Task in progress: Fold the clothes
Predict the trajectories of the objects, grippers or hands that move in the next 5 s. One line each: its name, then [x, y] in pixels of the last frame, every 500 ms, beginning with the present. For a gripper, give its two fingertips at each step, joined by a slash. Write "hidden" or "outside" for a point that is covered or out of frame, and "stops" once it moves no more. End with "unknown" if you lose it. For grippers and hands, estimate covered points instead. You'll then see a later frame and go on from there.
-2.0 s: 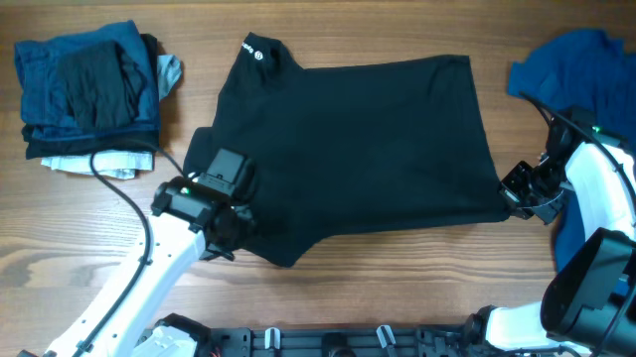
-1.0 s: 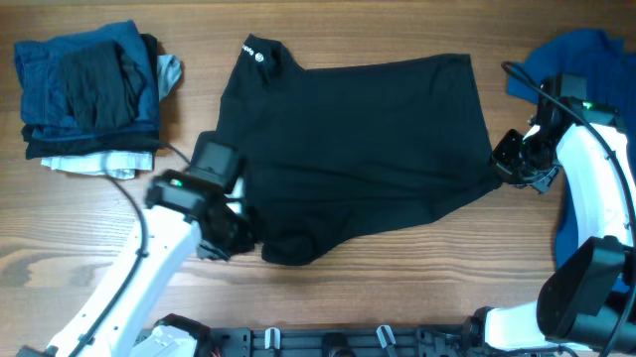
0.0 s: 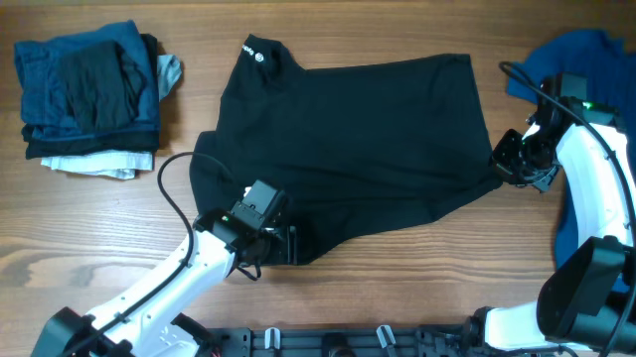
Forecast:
black t-shirt: [336, 150] [336, 150] [337, 151] [340, 142] [340, 131] [340, 123] [339, 120] [339, 120] [339, 120] [339, 123] [339, 126]
robot's left gripper: [261, 251]/[292, 250] [263, 249]/[278, 248] [265, 257]/[265, 257] [241, 238]/[241, 237] [225, 209]/[225, 209] [228, 159]/[228, 159] [232, 149]/[232, 149] [215, 142]/[243, 126] [230, 119]/[230, 119] [244, 165]/[244, 165] [225, 166]/[225, 166]
robot's right gripper: [503, 175]/[503, 175] [503, 174]/[503, 175] [503, 176]/[503, 177] [509, 180]/[510, 180] [513, 168]/[514, 169] [508, 135]/[509, 135] [489, 121]/[489, 122] [470, 103]/[505, 122] [482, 108]/[483, 108] [457, 136]/[457, 136] [458, 159]/[458, 159]

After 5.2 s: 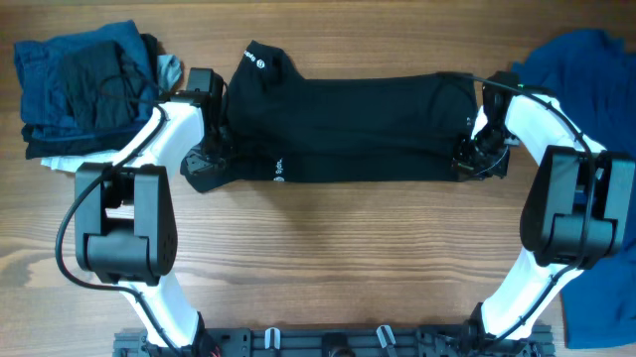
robot's left gripper: [219, 165]/[219, 165] [212, 133]/[217, 132] [258, 164]/[258, 164] [267, 162]/[267, 162] [273, 125]/[275, 125] [265, 126]/[276, 126] [262, 131]/[276, 124] [266, 134]/[279, 122] [267, 140]/[280, 129] [272, 137]/[273, 136] [272, 129]/[272, 129]
robot's right gripper: [463, 178]/[463, 178] [470, 156]/[471, 156] [473, 150]/[473, 150] [470, 149]/[471, 149] [470, 148]/[470, 148] [470, 148]/[470, 148] [470, 148]/[470, 148] [470, 148]/[470, 148] [470, 148]/[471, 148] [470, 148]/[471, 148] [469, 143]/[470, 143]

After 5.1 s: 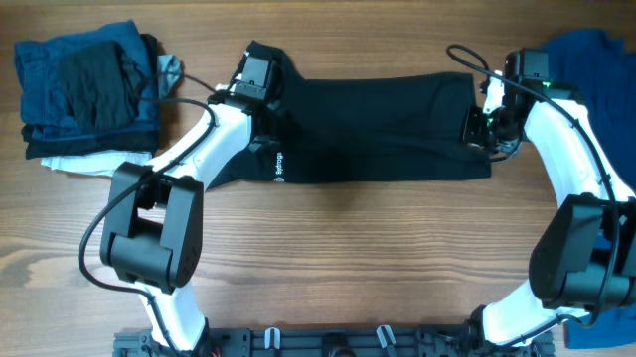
robot's left gripper: [273, 122]/[273, 122] [271, 116]/[278, 111] [255, 135]/[271, 121] [262, 142]/[274, 129] [264, 144]/[277, 131] [271, 131]/[273, 129] [266, 133]/[268, 131] [271, 105]/[271, 105] [278, 89]/[278, 89] [280, 60]/[285, 55] [200, 52]/[218, 39]
robot's right gripper: [467, 140]/[467, 140] [464, 135]/[465, 135] [463, 135]/[466, 136] [463, 135]/[466, 136] [463, 135]/[466, 136] [462, 137]/[467, 138] [462, 138]/[467, 139] [462, 138]/[467, 139] [462, 137]/[467, 138] [463, 131]/[467, 132] [425, 130]/[432, 129]

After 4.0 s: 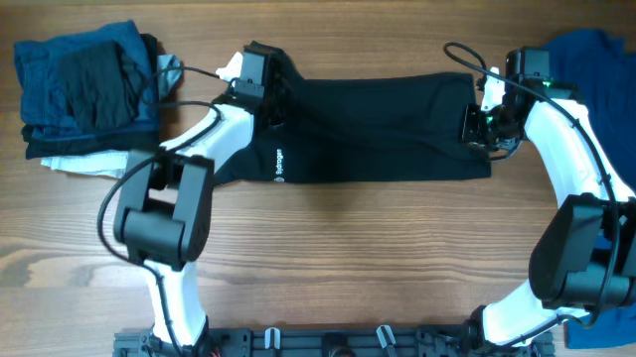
robot's left gripper: [278, 89]/[278, 89] [280, 60]/[285, 55] [200, 52]/[218, 39] [184, 116]/[205, 102] [186, 119]/[208, 104] [185, 119]/[208, 104] [185, 119]/[209, 104] [185, 119]/[209, 104] [184, 119]/[209, 103] [184, 118]/[210, 102] [183, 114]/[210, 97]
robot's right gripper: [462, 137]/[467, 138] [463, 131]/[467, 132] [425, 130]/[432, 129] [415, 141]/[439, 133] [418, 135]/[433, 128] [415, 133]/[434, 124] [414, 144]/[432, 136] [421, 131]/[422, 130] [418, 99]/[427, 95] [433, 108]/[444, 105] [479, 126]/[487, 130]

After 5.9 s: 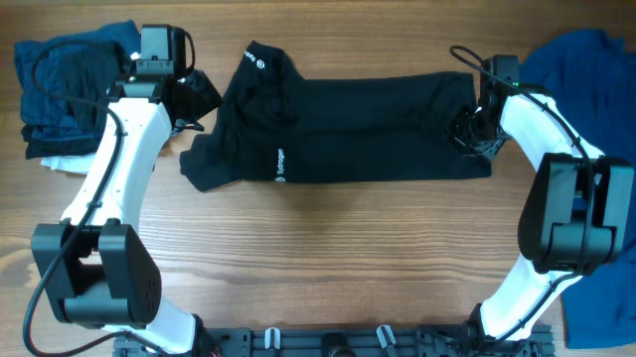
robot's left gripper: [183, 114]/[210, 97] [183, 114]/[210, 97] [183, 114]/[210, 97] [209, 89]/[213, 88] [239, 110]/[239, 110] [235, 117]/[235, 117] [223, 109]/[235, 106] [230, 80]/[247, 73] [249, 98]/[264, 92] [244, 20]/[266, 12] [254, 39]/[272, 34]
robot's right gripper: [457, 142]/[464, 147] [461, 126]/[461, 126] [478, 101]/[483, 105] [449, 105]/[458, 106] [452, 124]/[455, 124] [469, 141]/[470, 141] [476, 148]/[477, 148] [476, 147]/[478, 148] [477, 150]/[481, 151] [489, 73]/[524, 80] [467, 93]/[498, 98]

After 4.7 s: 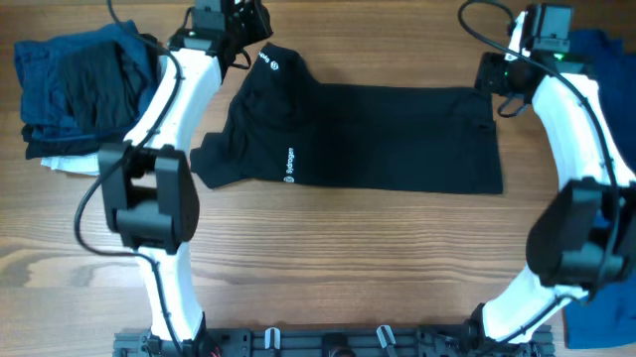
robot's left gripper: [247, 22]/[268, 15] [254, 37]/[273, 33] [255, 57]/[278, 54] [255, 56]/[278, 56] [259, 57]/[272, 58] [261, 58]/[269, 59] [261, 58]/[269, 59] [263, 59]/[263, 59] [251, 46]/[270, 47] [254, 42]/[274, 43] [252, 51]/[279, 52]
robot's right gripper: [482, 76]/[516, 82] [466, 91]/[497, 96] [467, 88]/[498, 93] [466, 87]/[497, 93] [460, 91]/[495, 96] [458, 83]/[495, 89] [467, 87]/[487, 90] [476, 88]/[477, 88] stops

